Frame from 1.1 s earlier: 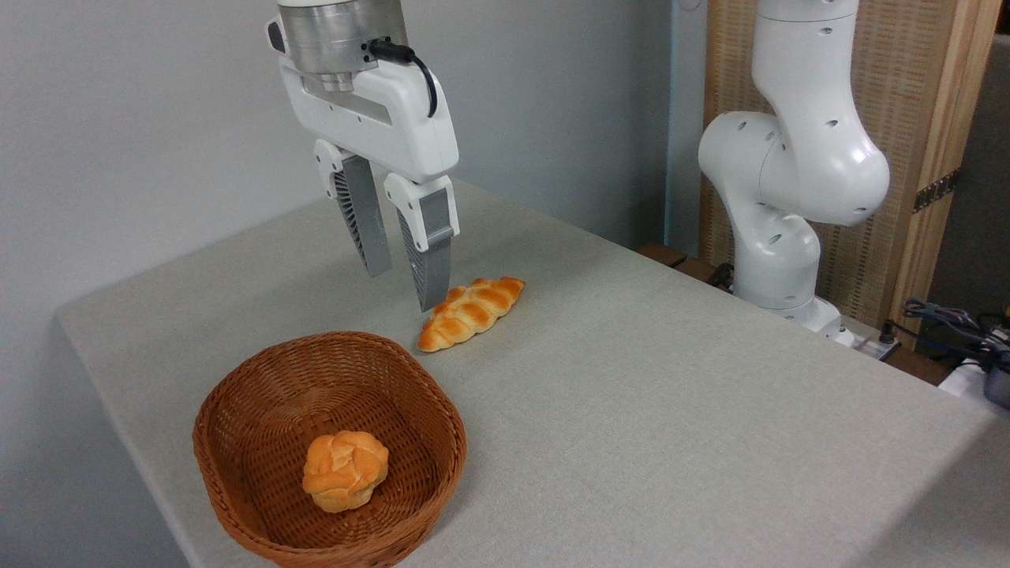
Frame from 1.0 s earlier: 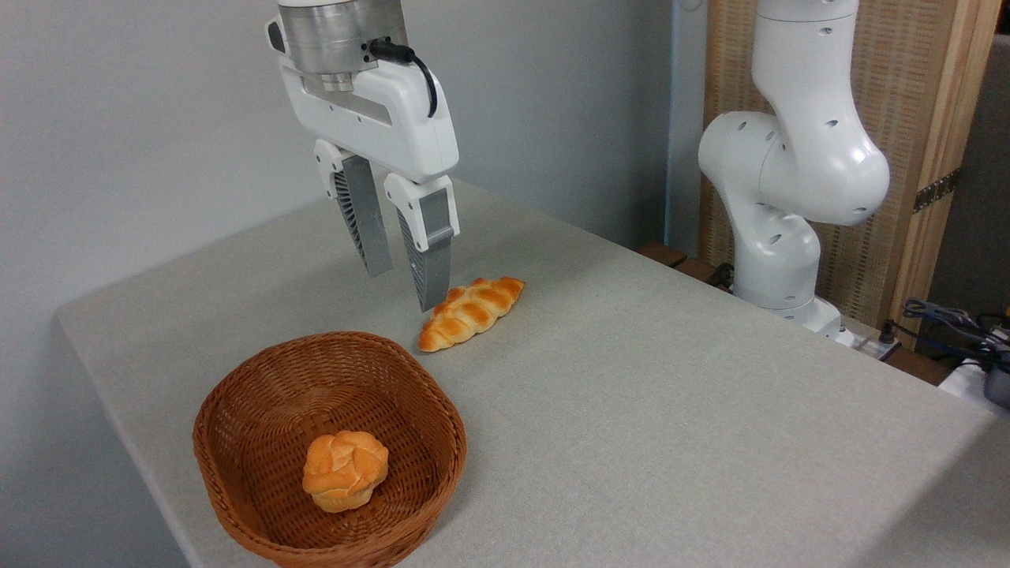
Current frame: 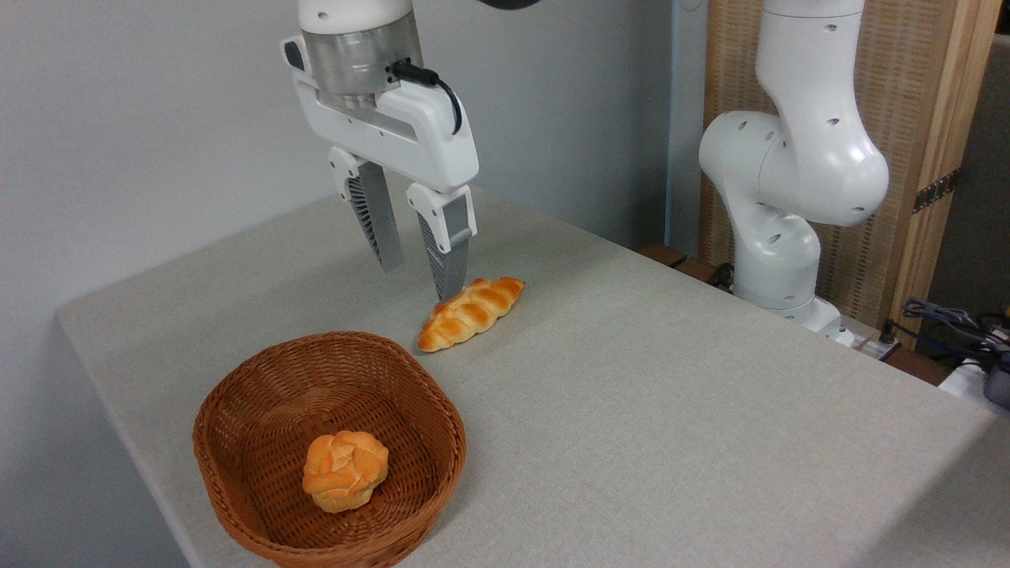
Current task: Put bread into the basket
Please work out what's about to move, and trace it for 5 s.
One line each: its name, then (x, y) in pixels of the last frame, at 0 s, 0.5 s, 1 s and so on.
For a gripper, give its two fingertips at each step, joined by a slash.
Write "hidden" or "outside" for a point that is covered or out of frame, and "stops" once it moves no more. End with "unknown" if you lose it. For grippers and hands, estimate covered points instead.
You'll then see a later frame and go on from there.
long braided bread: (470, 312) (470, 312) (470, 312) (470, 312) (470, 312) (470, 312) (470, 312) (470, 312) (470, 312) (459, 303) (432, 278)
robot gripper: (393, 267)/(450, 298) (401, 286)/(451, 315) (410, 293)/(458, 319) (430, 303)/(474, 326) (435, 306)/(479, 329) (427, 303)/(471, 329) (423, 302)/(468, 328) (434, 305)/(477, 329) (446, 309)/(485, 329) (438, 299)/(472, 317) (413, 272)/(442, 293)

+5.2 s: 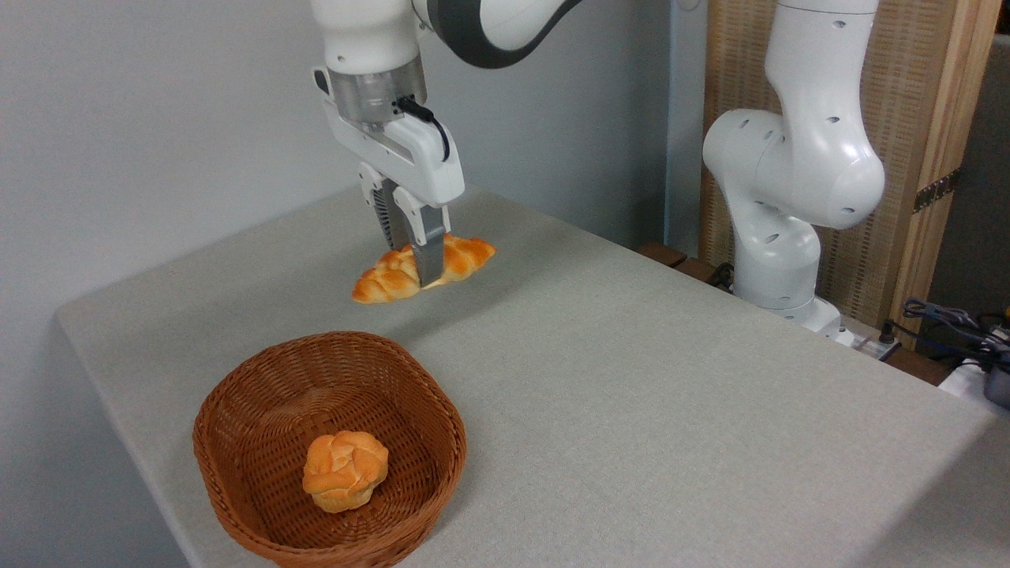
long braided bread: (421, 268) (339, 306) (305, 336) (294, 337) (304, 369) (321, 413) (316, 426) stops
robot gripper: (402, 262)/(429, 284) (327, 298)/(346, 325) (297, 323)/(309, 353) (284, 327)/(304, 358) (277, 327)/(304, 362) (276, 323)/(311, 364) (303, 303)/(341, 344) (363, 260)/(412, 295) (388, 260)/(448, 295) (372, 257)/(431, 293) (374, 262)/(434, 298)

